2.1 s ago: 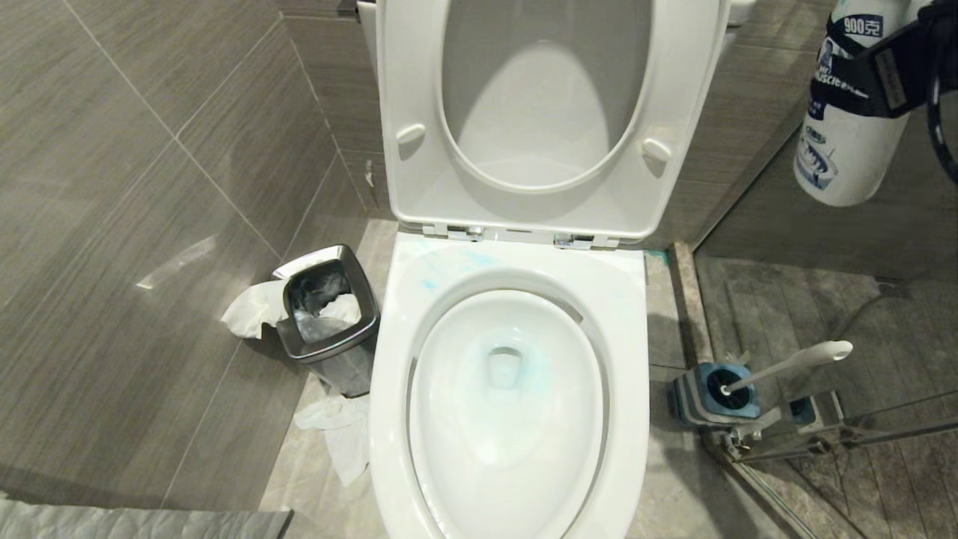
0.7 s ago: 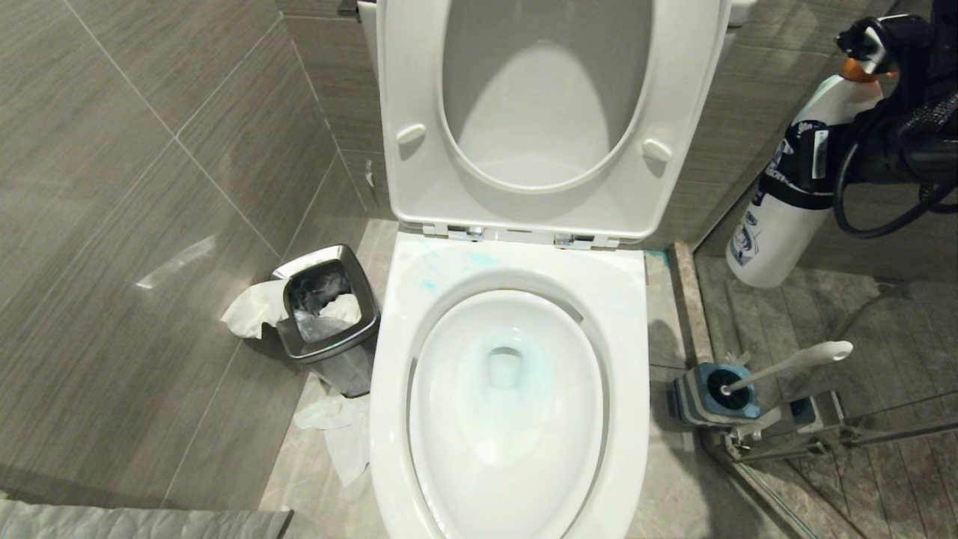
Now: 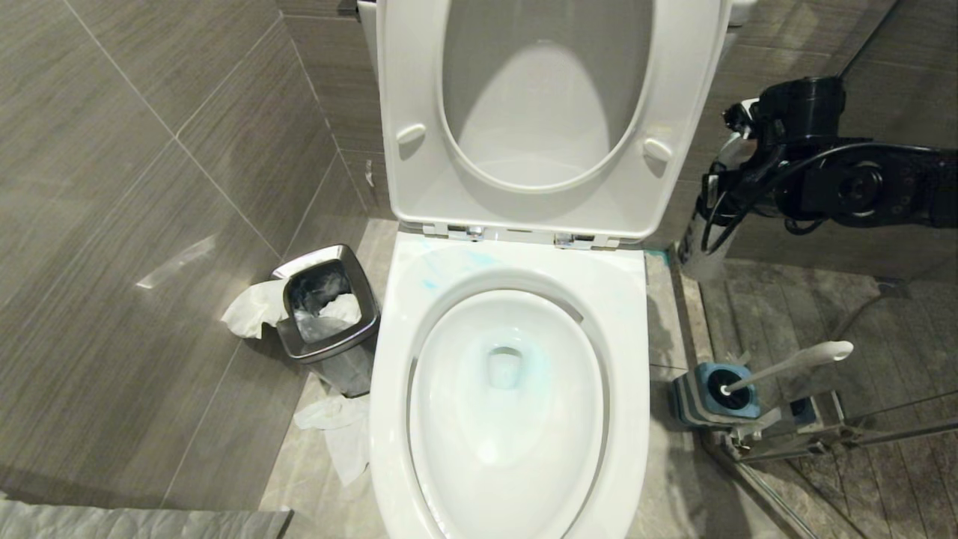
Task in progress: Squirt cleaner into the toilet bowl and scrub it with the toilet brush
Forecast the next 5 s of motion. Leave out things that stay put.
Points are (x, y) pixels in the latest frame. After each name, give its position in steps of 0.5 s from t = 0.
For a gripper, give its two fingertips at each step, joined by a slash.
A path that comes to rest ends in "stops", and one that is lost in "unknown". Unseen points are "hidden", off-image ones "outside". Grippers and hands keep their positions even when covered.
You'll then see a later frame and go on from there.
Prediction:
white spray bottle with orange nozzle: (718, 207) (684, 223) (667, 234) (662, 242) (662, 246) (677, 230) (692, 235) (704, 248) (702, 246) (696, 254) (691, 259)
robot's right gripper: (713, 186)/(749, 183) (683, 197)/(714, 196) (657, 206)/(685, 207) (644, 221)/(671, 221) (651, 230)/(677, 229) (678, 209)/(707, 210) (689, 226)/(717, 226) (704, 235)/(733, 235) (702, 233)/(730, 232) (696, 246)/(724, 245) (693, 248)/(721, 247)

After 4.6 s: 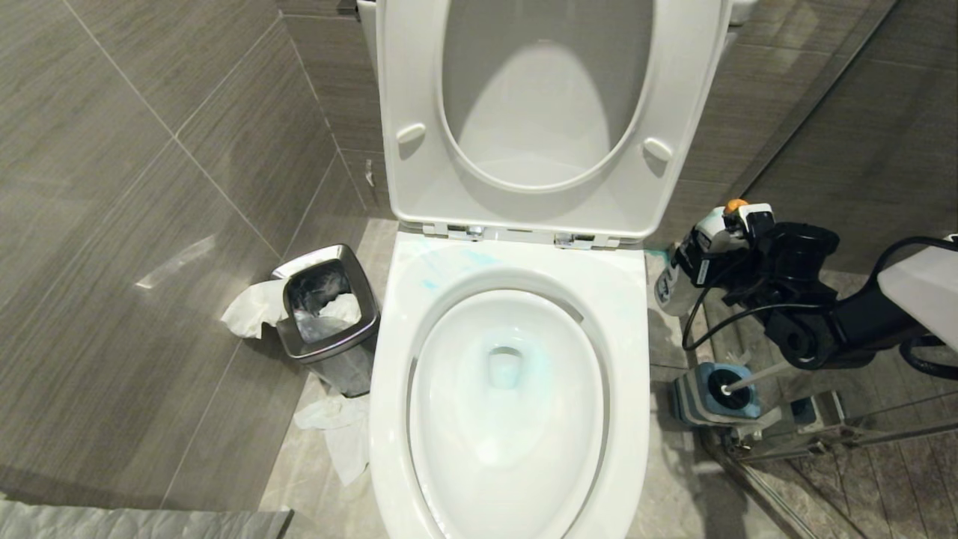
white spray bottle with orange nozzle: (695, 256) (690, 260) (689, 260) (686, 260) (684, 258) (685, 249) (689, 241) stops
toilet brush with white handle: (772, 376) (772, 376) (772, 376) (772, 376) (779, 371) (798, 360) (823, 350) (844, 341) (852, 338) stops
robot's right gripper: (695, 246)/(723, 245) (693, 249)/(720, 248) (687, 248)/(715, 247) (685, 250)/(712, 248) (684, 249)/(711, 248) (685, 242)/(713, 241) (686, 232)/(713, 231) (680, 220)/(708, 219) (673, 205)/(701, 203) (672, 212)/(699, 211) (675, 220)/(702, 217)

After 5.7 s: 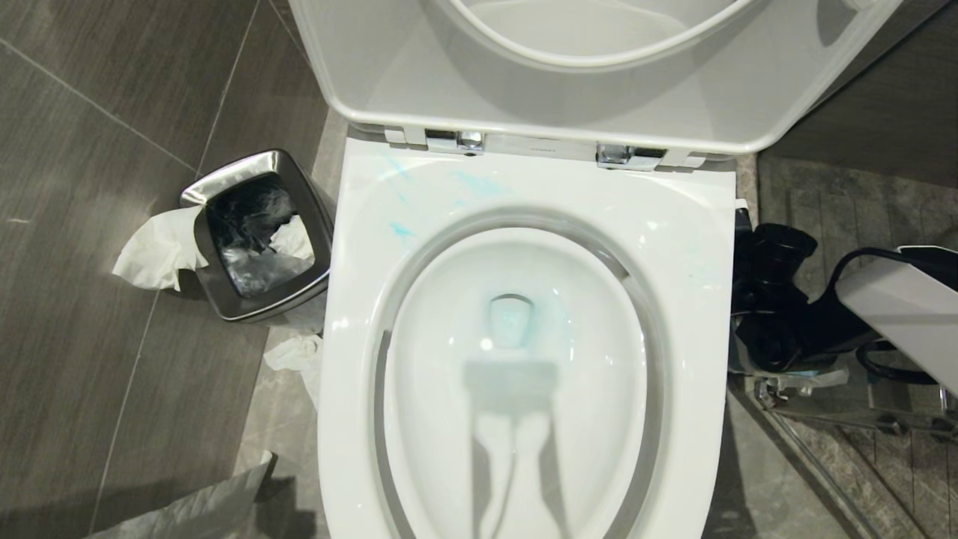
robot's right gripper: (675, 232)/(702, 229) (675, 234)/(702, 231) (674, 215)/(701, 212) (666, 211)/(700, 207) (656, 228)/(704, 222) (668, 253)/(725, 244) (712, 257)/(748, 251) (741, 343)/(743, 342) (805, 420)/(806, 420) (897, 502)/(899, 501) (925, 521)/(927, 521)

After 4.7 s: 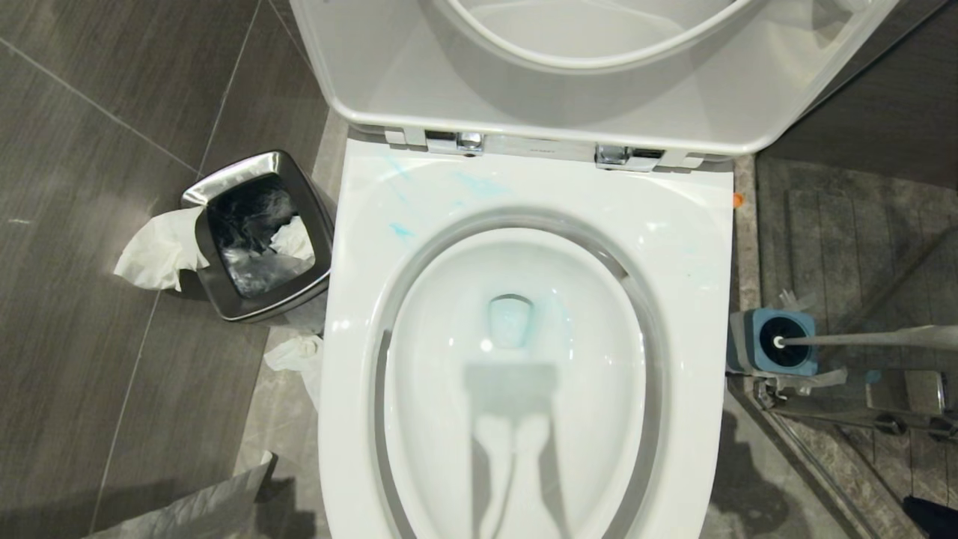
robot's right gripper: (914, 505)/(916, 505) (943, 522)/(945, 522) (898, 496)/outside (857, 476)/(948, 471) (818, 408)/(916, 410) (815, 405)/(919, 414) (836, 392)/(945, 408) (815, 370)/(915, 378) (814, 364)/(908, 366) (825, 354)/(917, 355) (827, 327)/(912, 325)

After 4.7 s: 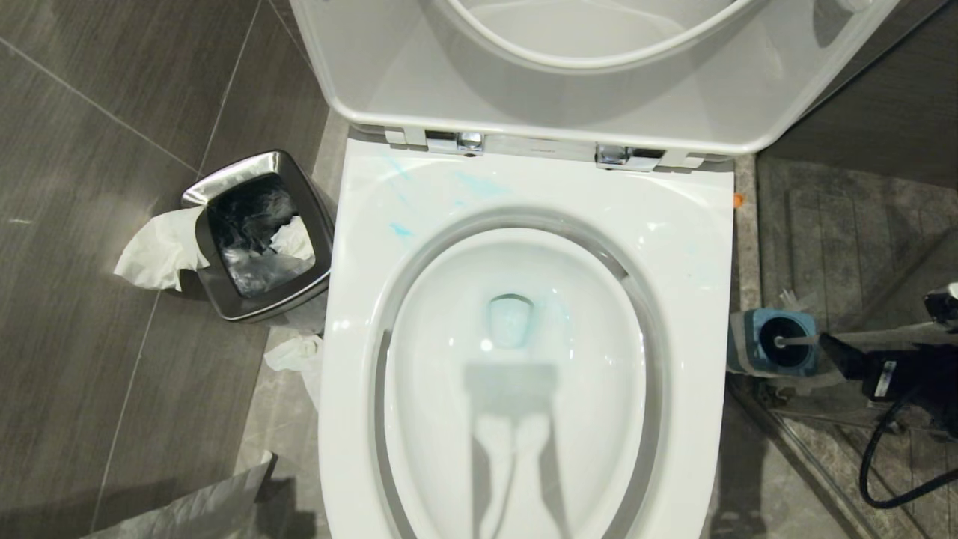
robot's right gripper: (824, 342)/(914, 342) (828, 321)/(914, 317) (831, 330)/(917, 328) (838, 333)/(925, 332) (852, 356)/(937, 353) (844, 367)/(925, 360) (834, 347)/(912, 336) (825, 346)/(898, 331) (849, 340)/(888, 332) (870, 348)/(880, 345) (882, 344)/(893, 342)

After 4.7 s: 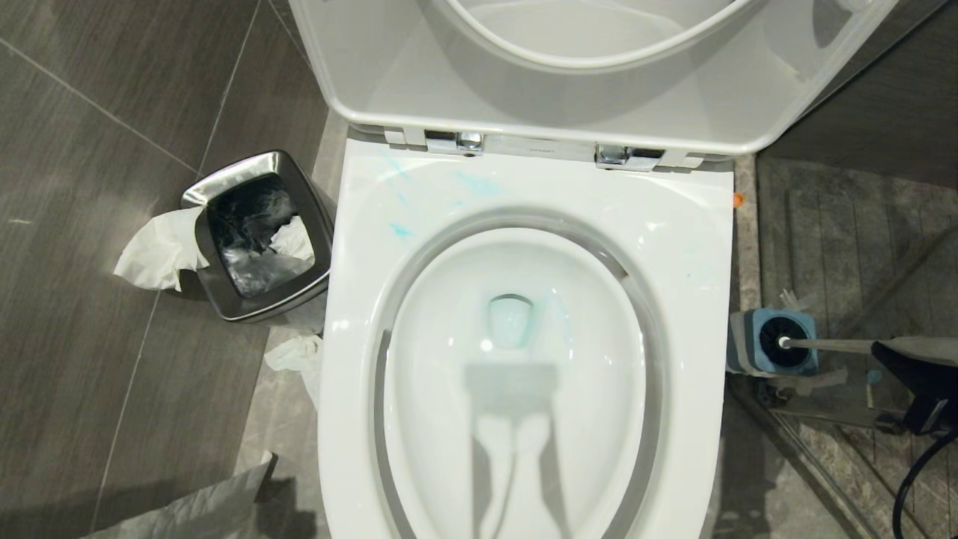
white spray bottle with orange nozzle: (689, 238) (689, 238) (689, 238) (689, 238) (689, 238) (689, 238) (687, 239) (680, 245) (659, 265) (646, 281) (632, 297)
toilet brush with white handle: (858, 346) (861, 335) (865, 323) (863, 300) (861, 277) (867, 291) (878, 291) (890, 272) (889, 302) (885, 317) (882, 332)
robot's right gripper: (872, 353)/(882, 351) (894, 332)/(904, 331) (926, 306)/(936, 305) outside outside outside outside stops

